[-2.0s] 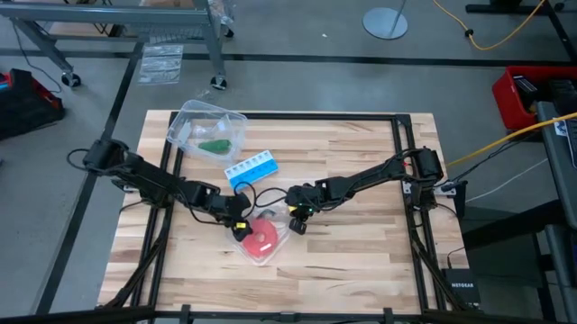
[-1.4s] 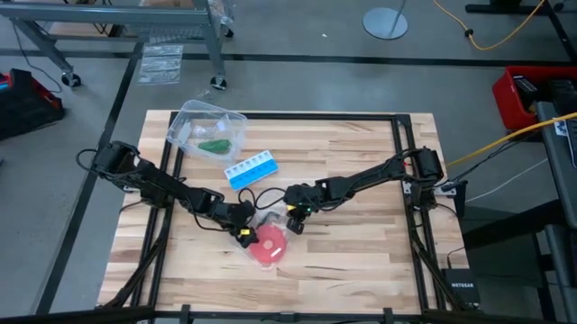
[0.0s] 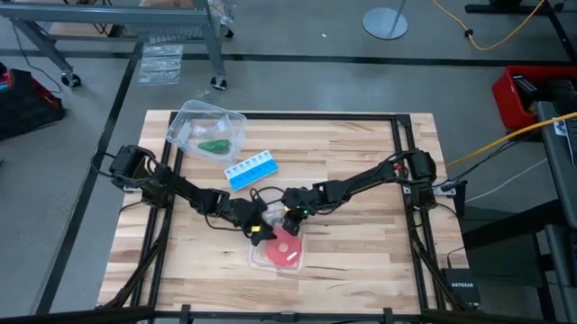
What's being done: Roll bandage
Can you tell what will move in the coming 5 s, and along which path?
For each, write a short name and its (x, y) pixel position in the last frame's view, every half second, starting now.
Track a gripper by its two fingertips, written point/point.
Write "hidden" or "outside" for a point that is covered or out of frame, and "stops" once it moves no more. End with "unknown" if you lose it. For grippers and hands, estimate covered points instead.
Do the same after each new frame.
red tape spool: (282, 246) (282, 246) (281, 247) (273, 253) (271, 259) (272, 258) (272, 254) (271, 250) (267, 254) (263, 257) (259, 244)
clear plastic lid with handle: (278, 237) (277, 237) (275, 238) (268, 240) (265, 240) (264, 237) (264, 232) (263, 225) stops
robot's left gripper: (274, 231)/(277, 238) (273, 233)/(276, 239) (271, 232)/(274, 239) (265, 236)/(268, 244) (262, 245)/(265, 253) (264, 244)/(267, 250) (261, 241)/(265, 247) (262, 234)/(266, 244) (262, 237)/(264, 248) (262, 240)/(263, 251) (256, 233)/(259, 240)
robot's right gripper: (286, 219)/(286, 219) (286, 219)/(286, 218) (286, 217)/(286, 216) (272, 221)/(272, 221) (269, 218)/(269, 218) (269, 214)/(269, 213) (269, 209)/(269, 209) (268, 203)/(269, 203) stops

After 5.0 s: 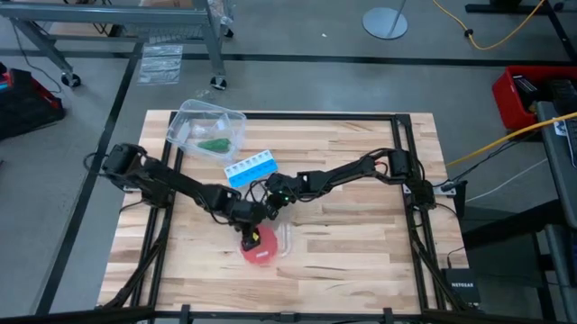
red tape spool: (259, 244) (231, 221) (219, 215) stops
robot's left gripper: (256, 233)/(259, 240) (229, 207)/(232, 215) (212, 195)/(215, 205) (209, 195)/(213, 206) (211, 193)/(212, 205) (213, 188)/(211, 199) (222, 194)/(220, 205) (226, 200)/(225, 211) (235, 224)/(231, 235) stops
robot's right gripper: (267, 202)/(267, 202) (273, 207)/(273, 207) (273, 208)/(274, 208) (271, 210)/(271, 209) (269, 213)/(270, 212) (260, 211)/(264, 203) (263, 205)/(265, 195) (293, 206)/(295, 196) (298, 220)/(298, 210) (298, 217)/(298, 207) (290, 222)/(290, 212)

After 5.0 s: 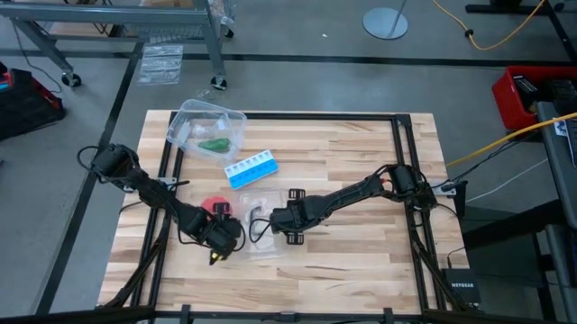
clear plastic lid with handle: (261, 224) (261, 223) (260, 224) (259, 224) (258, 225) (254, 225) (251, 226) (246, 225) (242, 224) stops
robot's right gripper: (290, 222)/(290, 212) (291, 222)/(292, 212) (291, 222)/(292, 212) (289, 223)/(290, 213) (285, 226)/(287, 215) (281, 226)/(281, 221) (278, 227)/(278, 225) (263, 222)/(264, 220) (255, 226)/(255, 223) (250, 235)/(250, 232) (244, 232)/(244, 229)

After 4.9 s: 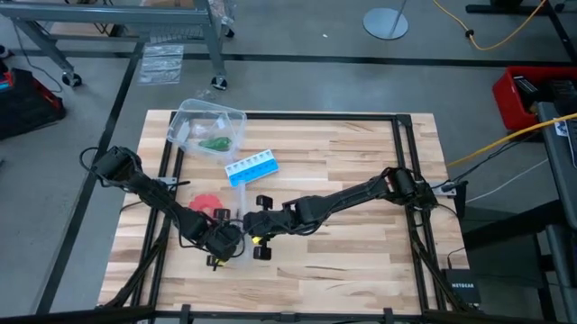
clear plastic lid with handle: (239, 226) (238, 225) (236, 221) (240, 220) (242, 221) (249, 242) (246, 258) (244, 261) (243, 261) (245, 259) (246, 257)
robot's left gripper: (231, 232)/(230, 244) (237, 231)/(234, 242) (239, 232)/(236, 243) (234, 230)/(232, 242) (237, 228)/(236, 240) (239, 235)/(238, 242) (239, 235)/(238, 242) (239, 236)/(239, 242) (239, 236)/(239, 242) (242, 231)/(242, 240) (237, 225)/(237, 238)
robot's right gripper: (245, 232)/(245, 229) (244, 233)/(244, 231) (243, 230)/(243, 228) (254, 232)/(254, 229) (256, 234)/(257, 232) (257, 234)/(258, 231) (257, 234)/(257, 232) stops

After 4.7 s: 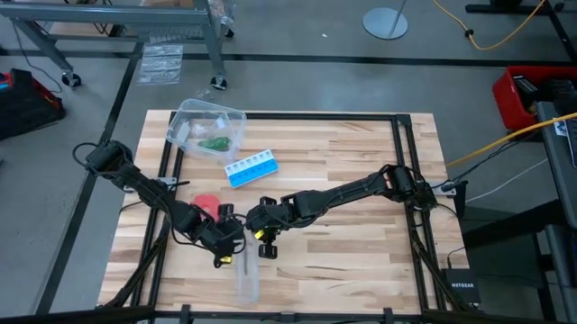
robot's left gripper: (242, 228)/(242, 241) (238, 224)/(239, 236) (245, 222)/(246, 234) (241, 222)/(242, 234) (236, 220)/(237, 232) (240, 215)/(242, 227) (244, 216)/(245, 229) (240, 215)/(242, 227) (246, 219)/(247, 232) stops

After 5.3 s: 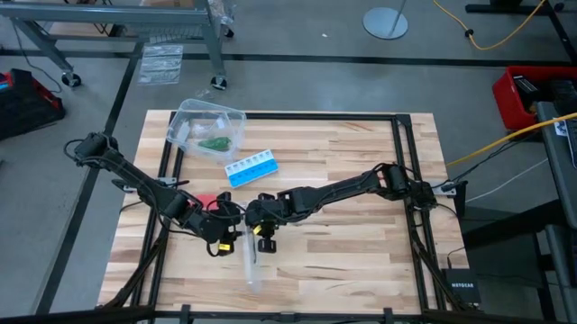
red tape spool: (206, 210) (206, 210) (206, 210) (205, 210) (204, 209) (199, 206) (197, 202) stops
clear plastic lid with handle: (251, 248) (250, 249) (244, 249) (242, 247) (241, 247) (230, 248) (219, 250) (218, 257) (221, 255) (224, 253) (227, 250)
robot's left gripper: (248, 218)/(249, 231) (249, 219)/(250, 232) (243, 211)/(244, 224) (244, 206)/(246, 218) (243, 204)/(245, 217) (240, 196)/(244, 209) (241, 201)/(243, 214) (240, 206)/(241, 219) (205, 235)/(205, 247) (193, 283)/(192, 296) (208, 274)/(206, 287)
robot's right gripper: (253, 231)/(253, 229) (253, 231)/(253, 229) (252, 231)/(252, 229) (249, 234)/(249, 231) (250, 234)/(250, 231) (249, 234)/(249, 231) (244, 234)/(244, 231) (241, 231)/(241, 228) (254, 231)/(254, 229) (255, 232)/(255, 229) (254, 235)/(254, 233)

